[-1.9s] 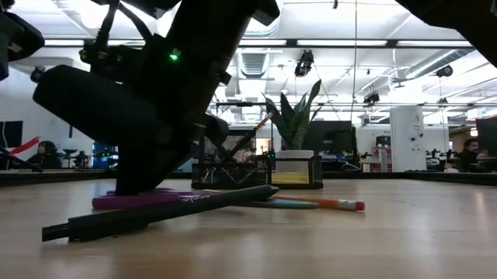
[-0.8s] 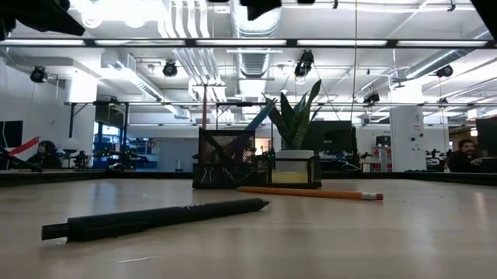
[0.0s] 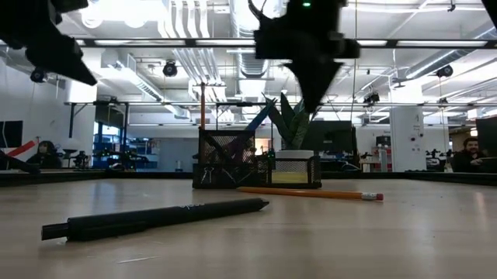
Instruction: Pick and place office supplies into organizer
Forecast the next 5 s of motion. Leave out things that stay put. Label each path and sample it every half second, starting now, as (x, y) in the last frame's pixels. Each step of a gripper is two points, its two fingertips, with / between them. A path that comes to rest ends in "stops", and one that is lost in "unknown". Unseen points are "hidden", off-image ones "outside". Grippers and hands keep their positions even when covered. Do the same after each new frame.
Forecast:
purple-handled scissors: (245, 137) (245, 137) (245, 137) (245, 137) (245, 137) (238, 114) (224, 64) (208, 10) hidden hidden hidden
orange pencil: (203, 129) (203, 129) (203, 129) (203, 129) (203, 129) (214, 132) (228, 138) (239, 145) stops
robot's left gripper: (92, 79)/(82, 65) (88, 96)/(75, 78) (111, 100)/(110, 85) (117, 105)/(117, 93) (122, 109)/(121, 99) (122, 110)/(120, 100) (139, 78)/(141, 68) (139, 15)/(147, 7) outside outside outside
robot's right gripper: (311, 113)/(311, 113) (281, 92)/(282, 87) (265, 91)/(264, 91) (265, 107)/(263, 108) (262, 121)/(261, 122) (265, 113)/(265, 113) (266, 58)/(266, 58) outside outside outside outside

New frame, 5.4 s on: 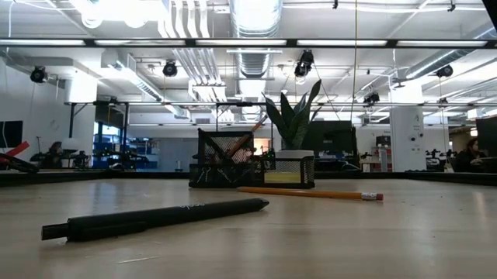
purple-handled scissors: hidden (213, 2) (190, 23) (209, 64) (205, 101) (208, 125) stops
robot's left gripper: outside outside outside (215, 32)/(215, 32) (215, 68)/(215, 68) (214, 56)/(212, 58) outside (145, 39)/(143, 22) (156, 64)/(154, 49) stops
robot's right gripper: outside outside (296, 6)/(305, 15) (321, 5)/(329, 12) (334, 16)/(342, 21) (336, 22)/(343, 27) (303, 62)/(308, 70) (319, 135)/(322, 143) (350, 188)/(352, 188) (346, 187)/(348, 190) (324, 201)/(327, 200)

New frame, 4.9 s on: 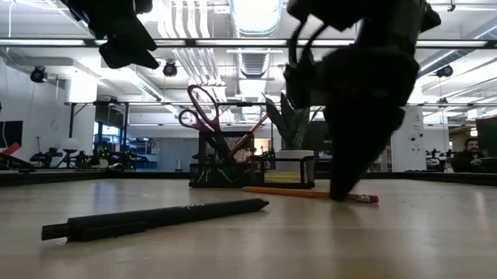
orange pencil with red eraser: (310, 195) (310, 195) (310, 195) (310, 195) (308, 195) (306, 195) (301, 186) (300, 188) stops
robot's left gripper: (156, 64)/(155, 49) (156, 64)/(155, 50) (158, 65)/(156, 50) (156, 67)/(154, 53) (157, 68)/(155, 54) (157, 67)/(155, 53) (161, 63)/(159, 48) (165, 56)/(164, 40) (170, 82)/(166, 69) (209, 117)/(209, 117) (215, 136)/(215, 136)
robot's right gripper: (334, 203)/(336, 204) (311, 150)/(311, 152) (331, 151)/(333, 150) (333, 190)/(335, 188) (330, 200)/(333, 199) (344, 211)/(344, 210) (347, 197)/(347, 196) (321, 123)/(321, 123) (350, 139)/(350, 138) (368, 132)/(368, 131) (369, 134)/(368, 133)

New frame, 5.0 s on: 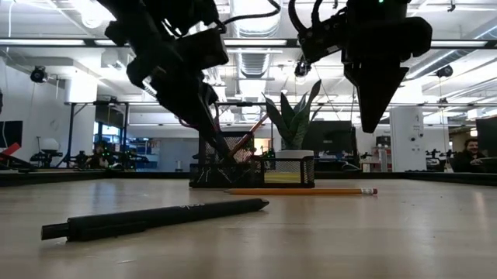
orange pencil with red eraser: (301, 191) (301, 191) (301, 191) (300, 188) (297, 173) (297, 175) (297, 176) (297, 176) (297, 176) (297, 175) (294, 168)
robot's left gripper: (215, 136)/(215, 136) (220, 160)/(220, 160) (224, 181)/(224, 181) (234, 175)/(234, 175) (231, 186)/(231, 186) (231, 190)/(231, 190) stops
robot's right gripper: (369, 134)/(368, 133) (369, 135)/(369, 135) (353, 134)/(353, 133) (351, 135)/(351, 134) (350, 135)/(350, 134) (364, 124)/(364, 123) (357, 135)/(354, 134) (360, 150)/(347, 151) (364, 164)/(354, 163) (368, 170)/(362, 169) (364, 171)/(363, 171)

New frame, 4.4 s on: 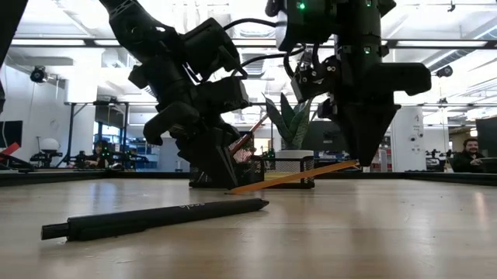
purple-handled scissors: (208, 128) (208, 128) (208, 128) (209, 129) (210, 131) (212, 132) (208, 134) (203, 136) stops
orange pencil with red eraser: (297, 176) (295, 169) (292, 163) (287, 148) (282, 128) (277, 107) (257, 106) (234, 110) (229, 118) (236, 128) (237, 130)
black mesh desk organizer: (250, 163) (250, 163) (250, 163) (250, 163) (250, 163) (250, 163) (246, 163) (241, 163) stops
robot's left gripper: (230, 190)/(230, 190) (229, 191)/(229, 191) (235, 177)/(235, 177) (225, 93)/(225, 93) (188, 25)/(188, 25) outside (177, 0)/(177, 0) (176, 1)/(176, 1) outside outside (170, 3)/(170, 3)
robot's right gripper: (365, 167)/(359, 167) (369, 173)/(367, 172) (362, 168)/(361, 167) (338, 121)/(338, 121) (327, 79)/(327, 79) (320, 87)/(319, 86) (300, 103)/(299, 103) (262, 87)/(261, 85) (273, 99)/(264, 92) (274, 91)/(271, 88) (294, 88)/(295, 88)

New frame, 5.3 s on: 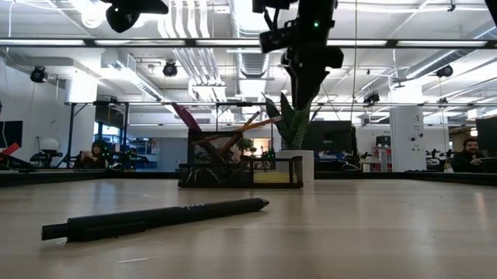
purple-handled scissors: (201, 137) (201, 137) (201, 137) (201, 137) (201, 137) (201, 137) (201, 137) (191, 136) (191, 136) (183, 136) (178, 136)
orange pencil with red eraser: (237, 130) (237, 130) (237, 130) (238, 129) (246, 124) (251, 122) (245, 122) (229, 119) (227, 120) (210, 118) (198, 119)
orange pencil: (230, 143) (230, 143) (230, 143) (230, 143) (230, 143) (230, 143) (230, 143) (217, 143) (219, 143) (212, 143) (207, 143)
black mesh desk organizer: (238, 163) (238, 163) (238, 163) (238, 163) (238, 163) (238, 163) (238, 163) (228, 163) (228, 163) (219, 163) (213, 163)
robot's left gripper: (166, 9)/(166, 9) (166, 15)/(166, 15) (166, 16)/(166, 16) (168, 19)/(168, 19) (169, 18)/(169, 18) (172, 14)/(172, 14) (174, 10)/(174, 10) (175, 11)/(175, 11) (175, 12)/(175, 12) (176, 10)/(176, 10) (176, 8)/(176, 8)
robot's right gripper: (298, 111)/(295, 108) (286, 116)/(284, 113) (280, 130)/(278, 127) (278, 129)/(278, 128) (282, 120)/(282, 120) (286, 104)/(285, 103) (276, 98)/(274, 97) (260, 93)/(258, 91) (259, 93)/(257, 91) (239, 107)/(237, 106) (228, 94)/(226, 91)

